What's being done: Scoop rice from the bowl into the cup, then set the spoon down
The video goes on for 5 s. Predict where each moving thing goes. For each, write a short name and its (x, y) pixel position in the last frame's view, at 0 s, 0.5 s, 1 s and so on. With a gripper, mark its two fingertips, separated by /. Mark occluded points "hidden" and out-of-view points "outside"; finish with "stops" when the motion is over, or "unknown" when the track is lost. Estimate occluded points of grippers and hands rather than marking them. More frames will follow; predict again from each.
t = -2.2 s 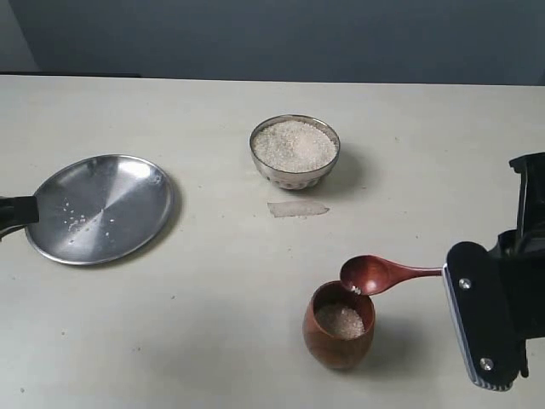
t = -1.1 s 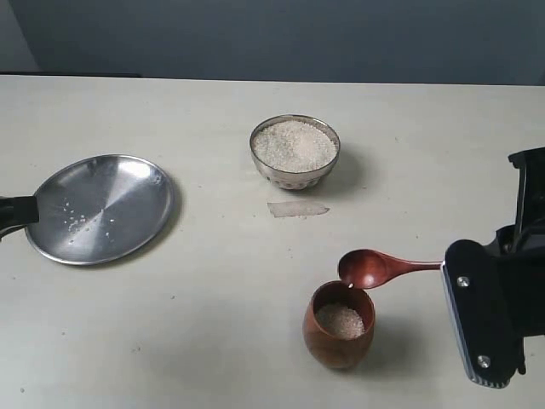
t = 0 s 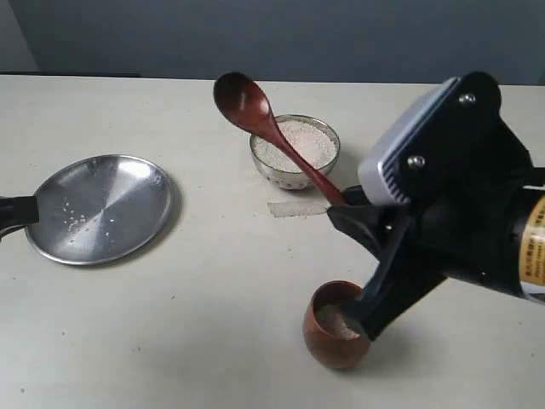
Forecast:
red-brown wooden spoon: (276, 138) (174, 134) (120, 127) (119, 146) (117, 166) (111, 182) (101, 196) (95, 204) stops
robot's right gripper: (333, 214)/(347, 198) (224, 203)/(238, 190) (148, 191)/(163, 185) (107, 188)/(122, 184) (122, 211)/(136, 206) (120, 213)/(139, 207) (115, 191)/(138, 183) (172, 167)/(195, 156) (239, 169)/(246, 165) (326, 191)/(326, 191) (397, 192)/(397, 192)

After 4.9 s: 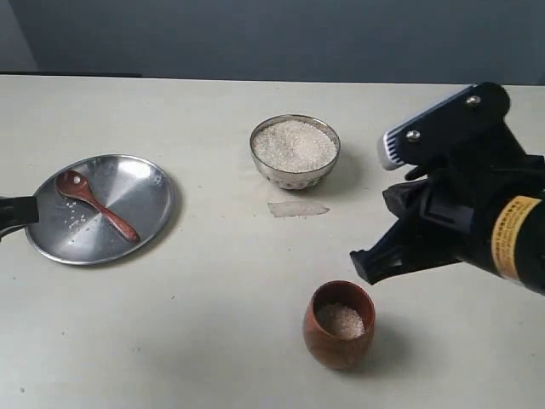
robot's right gripper: (385, 197)/(385, 197) (477, 190)/(477, 190) (518, 199)/(519, 199) outside outside outside outside outside outside outside outside

